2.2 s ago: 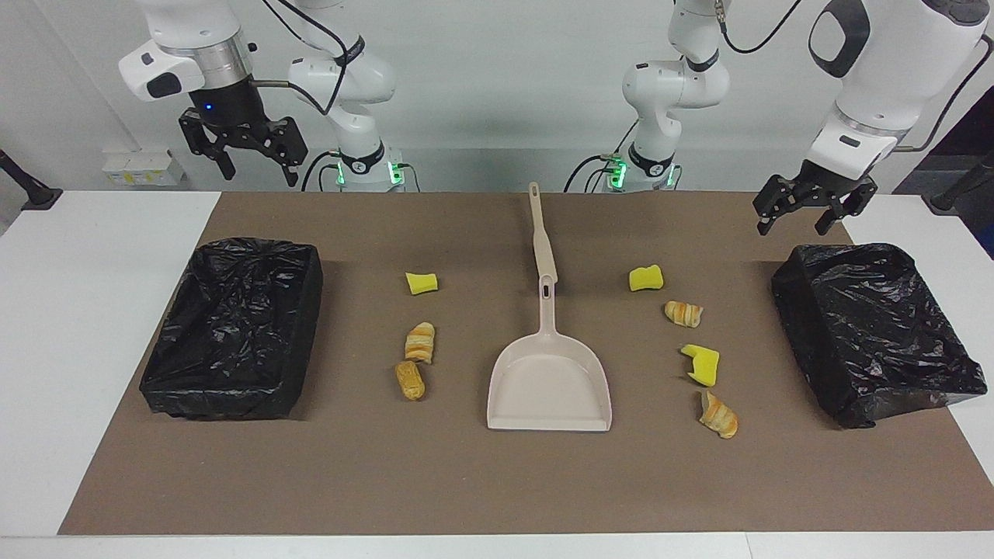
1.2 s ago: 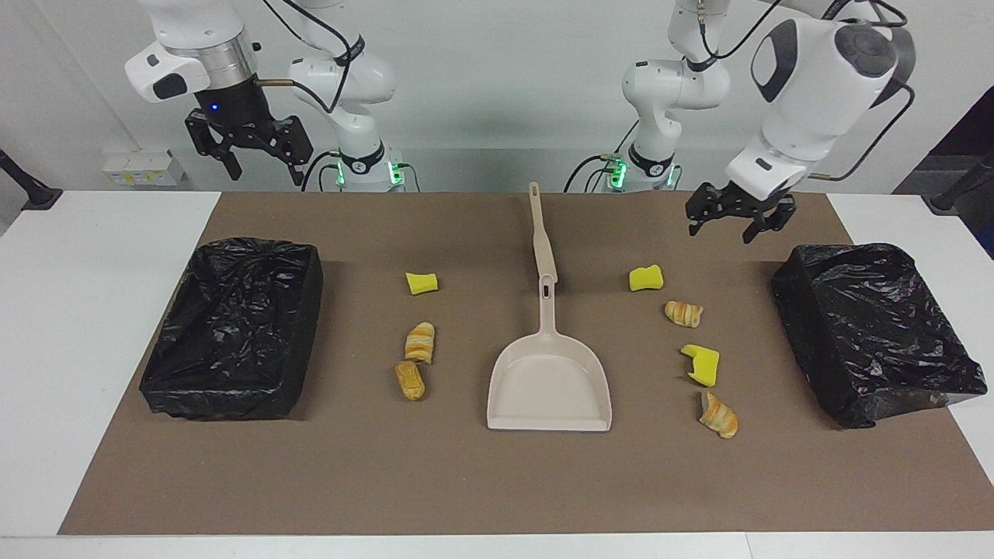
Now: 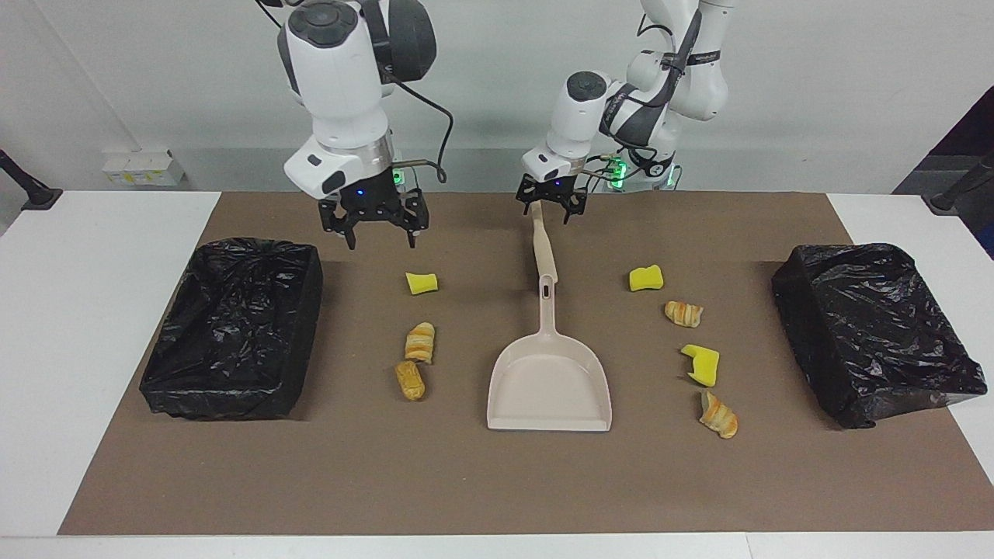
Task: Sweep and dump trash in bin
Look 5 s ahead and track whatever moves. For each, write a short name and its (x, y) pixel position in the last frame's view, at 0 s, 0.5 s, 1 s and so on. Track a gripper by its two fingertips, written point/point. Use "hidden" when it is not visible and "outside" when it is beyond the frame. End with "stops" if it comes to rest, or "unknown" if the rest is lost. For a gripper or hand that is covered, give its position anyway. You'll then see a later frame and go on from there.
beige dustpan: (548, 374) (548, 374) (548, 374) (548, 374) (548, 374) (556, 375) (577, 379) (567, 373) (546, 365) (541, 360) (538, 355)
beige hand brush: (542, 238) (542, 238) (545, 236) (563, 226) (612, 225) (670, 260) (720, 314) (759, 380) (729, 367) (684, 342) (668, 324)
notched yellow sponge: (702, 363) (702, 363) (702, 363) (702, 363) (702, 363) (702, 363) (702, 363) (702, 363) (701, 360) (660, 335) (632, 318)
large croissant piece: (718, 415) (718, 415) (718, 415) (718, 415) (718, 415) (718, 415) (718, 415) (718, 415) (684, 394) (637, 360) (607, 337)
robot's left gripper: (524, 214)/(561, 223) (519, 213)/(550, 220) (532, 219)/(543, 221) (556, 200)/(566, 202) (601, 193)/(613, 193) (654, 225)/(666, 225) (708, 274)/(721, 275) (754, 335)/(768, 337) (744, 326)/(757, 332) (685, 299)/(695, 307) (681, 290)/(692, 296)
robot's right gripper: (358, 248)/(413, 246) (449, 270)/(498, 268) (509, 298)/(555, 297) (536, 312)/(575, 308) (530, 309)/(564, 307) (538, 308)/(553, 307) (524, 315)/(537, 309) (496, 335)/(503, 324) (472, 350)/(475, 337) (469, 359)/(468, 346) (468, 363)/(465, 351)

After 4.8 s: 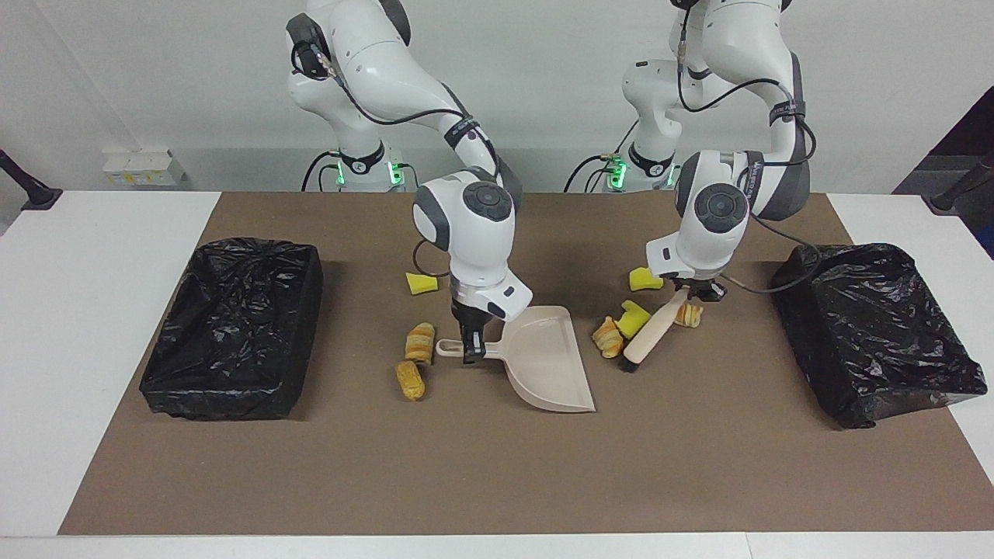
beige dustpan: (539, 357) (536, 351) (534, 345) (534, 339) (534, 339) (534, 339) (534, 339) (534, 339) (534, 339) (532, 340) (521, 346)
beige hand brush: (655, 326) (689, 320) (708, 288) (681, 266) (639, 275) (596, 284) (570, 288) (583, 295) (600, 308) (574, 301) (611, 285)
yellow and green sponge: (646, 278) (646, 278) (646, 278) (646, 278) (614, 287) (580, 296) (569, 300) (561, 314) (559, 313) (542, 312) (536, 318)
notched yellow sponge: (632, 318) (632, 318) (632, 318) (632, 318) (606, 318) (580, 318) (532, 318) (528, 320) (526, 321) (518, 324) (508, 329)
small croissant piece: (683, 314) (683, 314) (683, 314) (683, 314) (642, 330) (599, 347) (571, 356) (570, 355) (565, 352) (547, 348) (541, 358)
large croissant piece: (607, 337) (607, 337) (607, 337) (607, 337) (591, 340) (574, 343) (535, 356) (534, 356) (531, 355) (519, 354) (507, 358)
robot's left gripper: (679, 291)/(689, 298) (687, 278)/(699, 279) (671, 259)/(681, 253) (647, 246)/(655, 239) (608, 250)/(617, 245) (575, 258)/(585, 256) (547, 255)/(558, 256) (570, 261)/(581, 261) (582, 275)/(593, 274) (558, 270)/(569, 270) (605, 255)/(617, 255)

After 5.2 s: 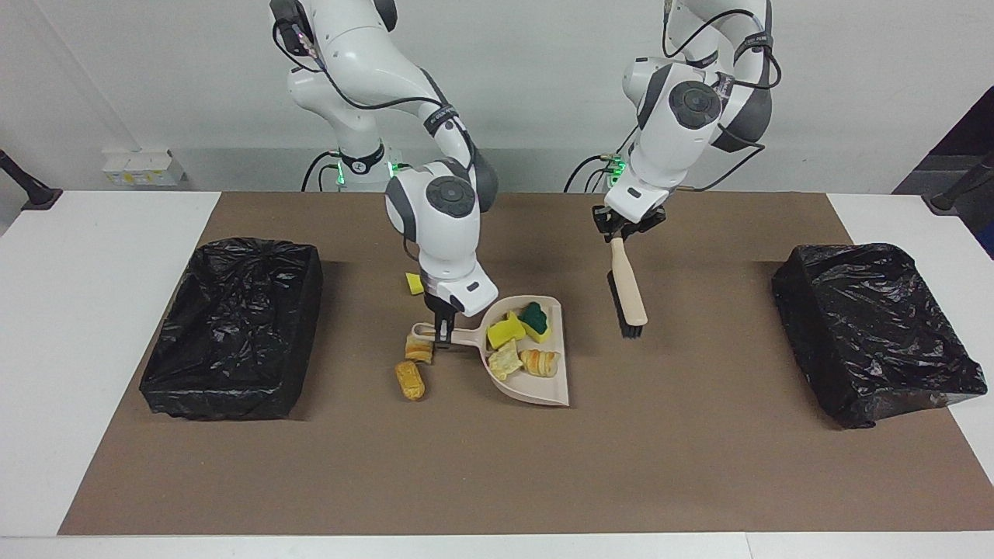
beige dustpan: (517, 348) (418, 323) (301, 304) (229, 299) (214, 303) (211, 299) (196, 287) (194, 277) (260, 293) (359, 321) (461, 350)
beige hand brush: (624, 279) (589, 251) (561, 240) (552, 237) stops
yellow and green sponge: (534, 320) (444, 294) (335, 276) (266, 275) (252, 282) (272, 288) (282, 287) stops
notched yellow sponge: (505, 331) (410, 304) (296, 285) (227, 281) (216, 284) (244, 290) (260, 295) stops
small croissant piece: (539, 362) (444, 338) (329, 318) (260, 316) (252, 326) (272, 334) (280, 339) stops
large croissant piece: (503, 360) (405, 335) (286, 315) (214, 310) (209, 315) (247, 319) (263, 322) stops
robot's left gripper: (607, 240)/(619, 240) (577, 211)/(588, 211) (543, 209)/(553, 208) (537, 211)/(552, 209) (546, 227)/(580, 221) (590, 262)/(630, 259) (657, 290)/(701, 288) (713, 261)/(762, 261) (722, 245)/(772, 246) stops
robot's right gripper: (441, 347)/(442, 334) (342, 320)/(345, 307) (202, 293)/(209, 280) (122, 285)/(129, 272) (119, 285)/(125, 272) (128, 271)/(134, 257) (115, 248)/(122, 233) (99, 225)/(107, 210) (188, 225)/(200, 214) (295, 240)/(313, 235) (437, 268)/(455, 268)

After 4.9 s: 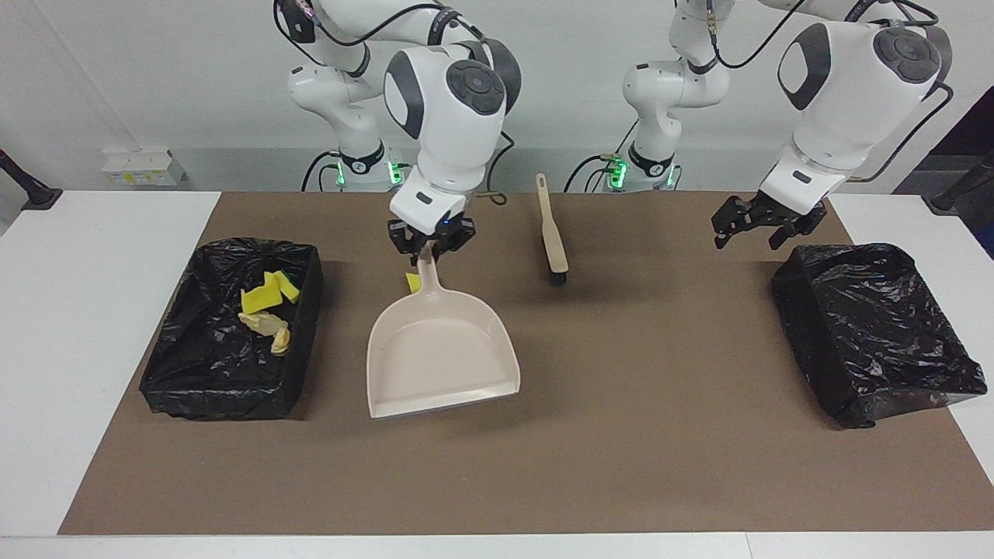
beige dustpan: (440, 346) (539, 361) (573, 367) (575, 369) (577, 373) (578, 374) (578, 374) (578, 374) (578, 374) (581, 377) (595, 389)
robot's left gripper: (722, 245)/(772, 246) (724, 246)/(774, 246) (732, 248)/(782, 248) (738, 269)/(789, 268) (735, 294)/(785, 293) (732, 316)/(782, 316) (665, 341)/(714, 346) (564, 317)/(608, 323) (549, 297)/(587, 302) (560, 302)/(575, 304) (581, 312)/(596, 313)
robot's right gripper: (409, 262)/(427, 261) (529, 286)/(544, 286) (558, 297)/(573, 297) (557, 299)/(571, 299) (559, 305)/(573, 305) (554, 302)/(581, 302) (477, 284)/(527, 287) (354, 270)/(410, 278) (244, 245)/(302, 254) (260, 209)/(315, 217) (263, 206)/(316, 215)

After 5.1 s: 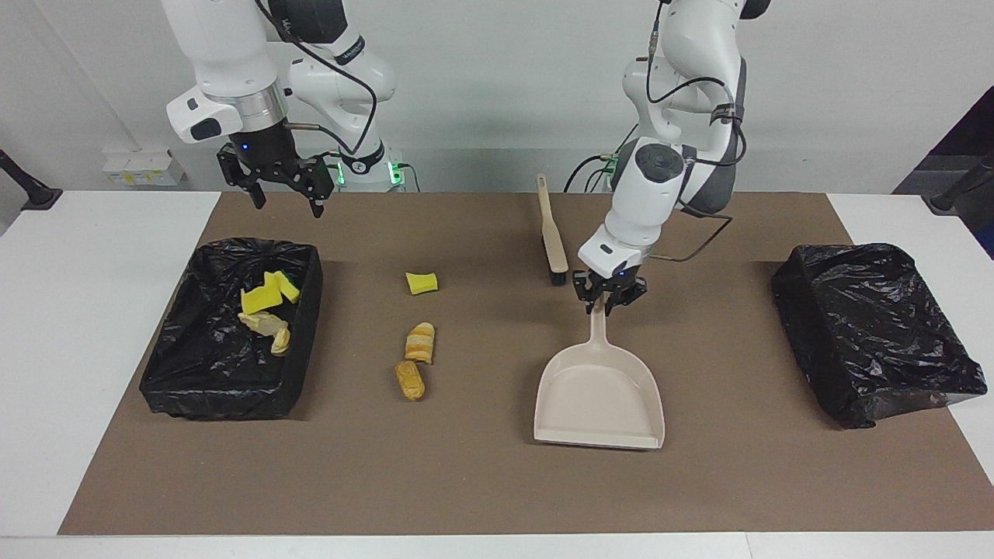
beige dustpan: (598, 391) (643, 399) (671, 396) (685, 377) (694, 357) (691, 354) (688, 353) (688, 353) (688, 353) (650, 352) (615, 347)
beige hand brush: (551, 236) (551, 236) (551, 236) (551, 236) (551, 236) (551, 236) (551, 236) (551, 237) (545, 242) (472, 259) (417, 249)
robot's left gripper: (595, 313)/(610, 315) (672, 316)/(688, 322) (728, 314)/(743, 322) (751, 308)/(763, 319) (755, 305)/(766, 318) (753, 304)/(764, 316) (751, 304)/(762, 316) (751, 304)/(762, 317) (751, 305)/(762, 318) (709, 311)/(718, 323) (682, 307)/(689, 320)
robot's right gripper: (264, 206)/(317, 215) (345, 208)/(399, 211) (459, 209)/(507, 212) (506, 208)/(547, 209) (531, 206)/(564, 206) (526, 188)/(557, 188) (529, 186)/(552, 186) (540, 200)/(550, 200) (528, 217)/(538, 218) (475, 230)/(486, 232) (436, 199)/(445, 204)

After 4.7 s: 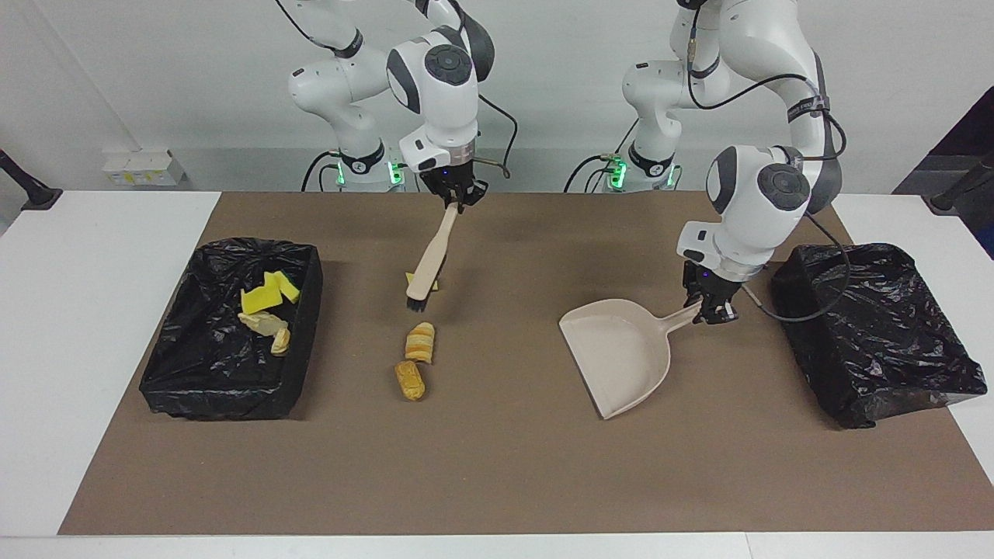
beige dustpan: (623, 351) (607, 343) (577, 329) (571, 331) (570, 336) (562, 327) (561, 325) (549, 322) stops
beige hand brush: (432, 258) (403, 241) (427, 254) (443, 282) (461, 293) (449, 304) (427, 310) (370, 328) (380, 329) (447, 316) (497, 301)
small yellow sponge: (421, 283) (421, 283) (422, 284) (442, 316) (453, 325) (455, 326) (455, 326) (455, 326) (457, 321) (479, 305) (509, 289)
striped bread piece: (419, 342) (419, 342) (419, 342) (421, 345) (426, 353) (427, 354) (427, 354) (427, 354) (435, 349) (478, 330) (530, 314)
golden brown bread piece: (410, 379) (410, 379) (410, 379) (409, 379) (407, 379) (407, 379) (407, 379) (407, 379) (423, 378) (473, 372) (516, 366)
robot's left gripper: (688, 309)/(697, 322) (671, 303)/(679, 316) (643, 293)/(650, 305) (639, 295)/(646, 307) (636, 296)/(643, 307) (625, 286)/(632, 298) (624, 286)/(631, 297) (610, 281)/(618, 292) stops
robot's right gripper: (448, 206)/(458, 210) (431, 197)/(439, 202) (455, 218)/(463, 224) (475, 250)/(484, 255) (482, 245)/(493, 248) (453, 249)/(465, 249) (390, 262)/(402, 260) (352, 275)/(364, 274) (370, 281)/(382, 280) (451, 272)/(462, 271) (498, 253)/(509, 251)

